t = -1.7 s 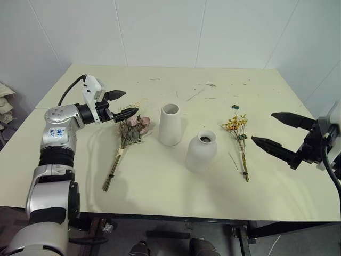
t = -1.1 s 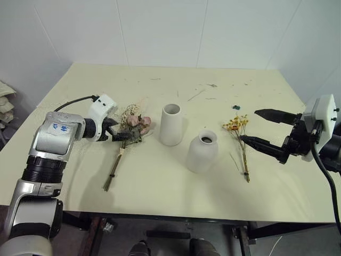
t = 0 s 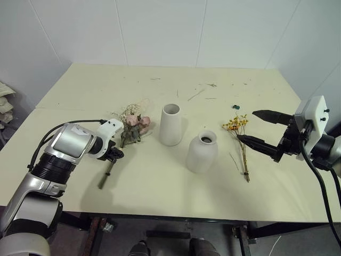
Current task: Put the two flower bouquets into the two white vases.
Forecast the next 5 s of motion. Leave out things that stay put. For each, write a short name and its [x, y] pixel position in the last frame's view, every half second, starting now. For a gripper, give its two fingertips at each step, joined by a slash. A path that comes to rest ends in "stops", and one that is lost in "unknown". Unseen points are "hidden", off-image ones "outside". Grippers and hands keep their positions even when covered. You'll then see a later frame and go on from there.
pink rose bouquet: [129, 133] [129, 94] [135, 37] [176, 12] [178, 20] [181, 19] [175, 22] [183, 33] [195, 70] [197, 78] [197, 77]
left gripper: [118, 151]/[124, 155] [121, 119]/[126, 121] [138, 75]/[142, 77] [186, 52]/[189, 54] [184, 60]/[186, 62] [185, 59]/[188, 61] [180, 61]/[182, 64] [184, 75]/[187, 77] [182, 84]/[193, 97] [161, 90]/[171, 108] [142, 107]/[146, 127]
right gripper: [252, 113]/[237, 136] [255, 113]/[238, 136] [261, 115]/[242, 137] [268, 116]/[246, 137] [272, 119]/[248, 140] [272, 119]/[248, 139] [272, 122]/[248, 142] [273, 122]/[249, 142] [273, 122]/[249, 141] [271, 134]/[248, 149] [260, 143]/[241, 160]

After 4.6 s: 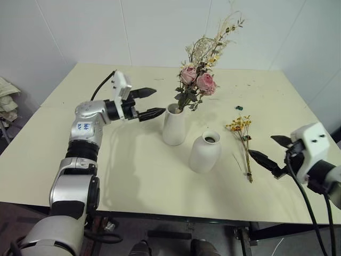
pink rose bouquet: [197, 78] [197, 77] [192, 77] stops
yellow flower bouquet: [243, 141] [242, 140] [239, 139] [233, 138] [262, 98] [237, 44] [205, 57] [207, 71] [217, 83] [224, 110] [210, 114]
left gripper: [157, 91]/[166, 110] [139, 111]/[141, 132] [127, 119]/[126, 145] [125, 121]/[123, 147] [131, 110]/[131, 133] [139, 108]/[139, 130] [138, 111]/[137, 133] [137, 112]/[136, 135] [137, 112]/[136, 135] [140, 109]/[140, 132] [138, 109]/[139, 130]
right gripper: [270, 137]/[248, 151] [258, 145]/[240, 163] [247, 156]/[238, 162] [245, 156]/[242, 158] [264, 127]/[262, 132] [236, 90]/[233, 92] [207, 102]/[204, 105] [206, 114]/[199, 118] [210, 124]/[198, 129] [218, 125]/[199, 143] [259, 145]/[241, 166]

